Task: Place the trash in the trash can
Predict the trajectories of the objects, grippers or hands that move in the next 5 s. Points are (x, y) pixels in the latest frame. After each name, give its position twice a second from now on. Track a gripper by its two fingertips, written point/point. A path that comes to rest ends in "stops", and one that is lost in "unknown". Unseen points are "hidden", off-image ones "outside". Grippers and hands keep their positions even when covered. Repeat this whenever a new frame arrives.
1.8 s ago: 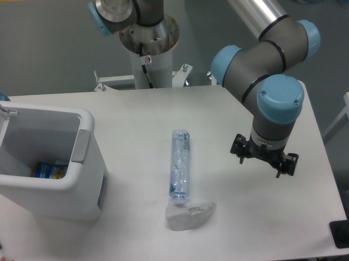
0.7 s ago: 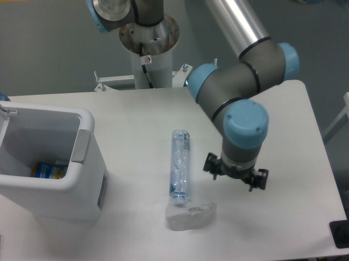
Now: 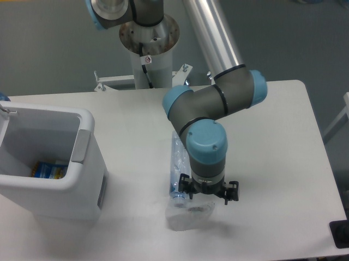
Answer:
crumpled white plastic wrapper: (189, 216) (189, 216) (189, 216) (189, 218) (183, 232) (198, 241) (201, 240) (204, 238) (203, 228) (145, 195) (87, 162)
gripper: (226, 202)/(194, 197) (218, 205)/(187, 199) (217, 211)/(186, 205) (217, 213)/(186, 207) (205, 212)/(198, 211) (201, 212)/(201, 212) (202, 208)/(202, 208) (207, 208)/(207, 208) (201, 196)/(201, 196) (163, 164)/(163, 164) (99, 120)/(99, 120)

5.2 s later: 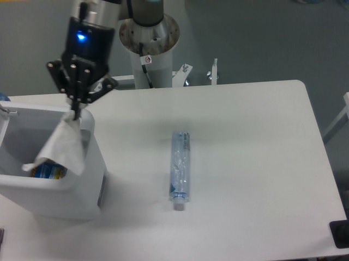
crumpled white plastic wrapper: (61, 147) (33, 145) (51, 162) (47, 165) stops
gripper: (74, 117)/(74, 117) (44, 116)/(43, 116) (60, 118)/(24, 100) (130, 132)/(89, 120) (212, 157)/(173, 152) (222, 189)/(187, 185) (205, 206)/(173, 202) (194, 209)/(163, 205) (192, 207)/(162, 203) (192, 205)/(163, 203) (189, 203)/(166, 202)

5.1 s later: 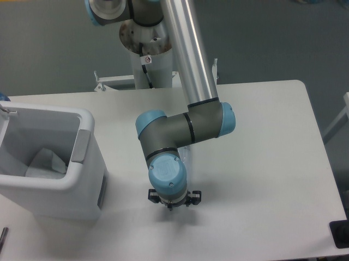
clear plastic bottle: (180, 169) (180, 169) (182, 170) (191, 175) (191, 178) (171, 166) (126, 146) (71, 138) (30, 142) (30, 154) (42, 160)
gripper: (188, 203)/(168, 202) (183, 202)/(174, 203) (180, 204)/(179, 204) (199, 206)/(197, 206) (201, 199)/(199, 199) (177, 189)/(175, 189) (130, 151)/(129, 151) (54, 139)/(53, 138) (2, 144)/outside (22, 157)/outside (58, 164)/(4, 137)

